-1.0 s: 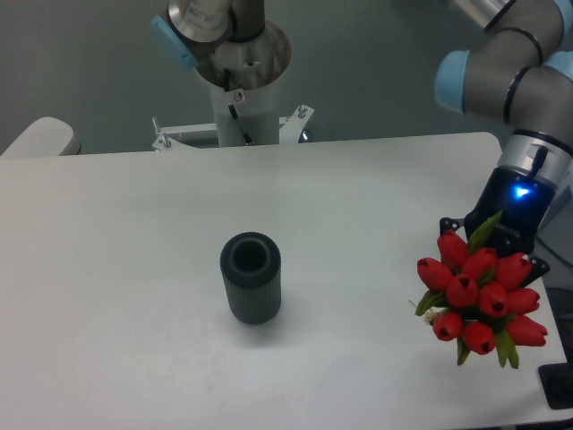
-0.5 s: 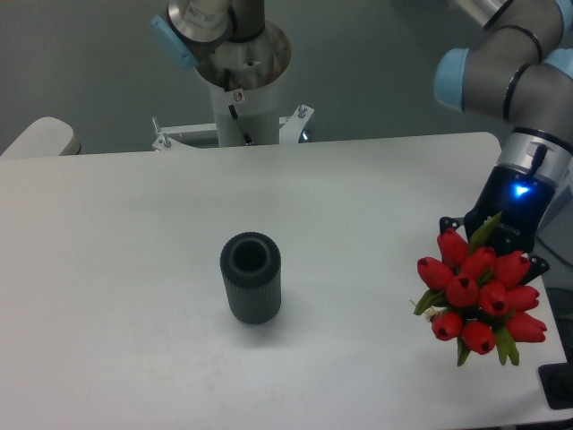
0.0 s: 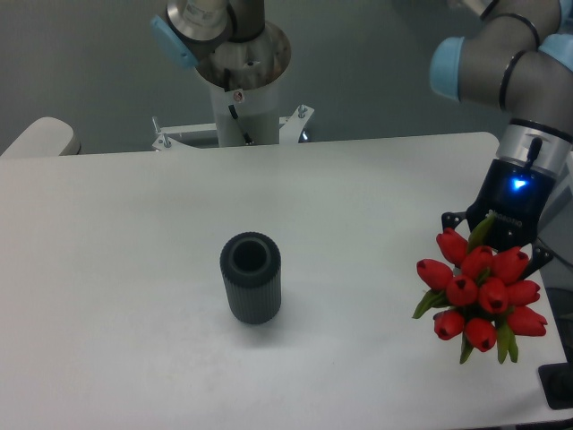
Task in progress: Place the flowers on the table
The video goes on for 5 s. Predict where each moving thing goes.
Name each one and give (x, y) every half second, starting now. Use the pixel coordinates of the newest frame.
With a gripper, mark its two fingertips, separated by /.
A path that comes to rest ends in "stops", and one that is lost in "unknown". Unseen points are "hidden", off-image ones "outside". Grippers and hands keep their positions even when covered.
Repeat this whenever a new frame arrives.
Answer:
red tulip bouquet: (477, 290) (457, 279) (421, 273) (402, 273) (388, 278) (385, 284) stops
gripper: (477, 309)/(453, 299) (474, 285)/(452, 276) (435, 271)/(417, 262) (422, 267)/(405, 259) (403, 268)/(387, 260) (404, 271)/(385, 261) (449, 289)/(400, 268) (477, 331)/(423, 301) (523, 316)/(474, 277) (542, 297)/(500, 255) (535, 297)/(495, 255)

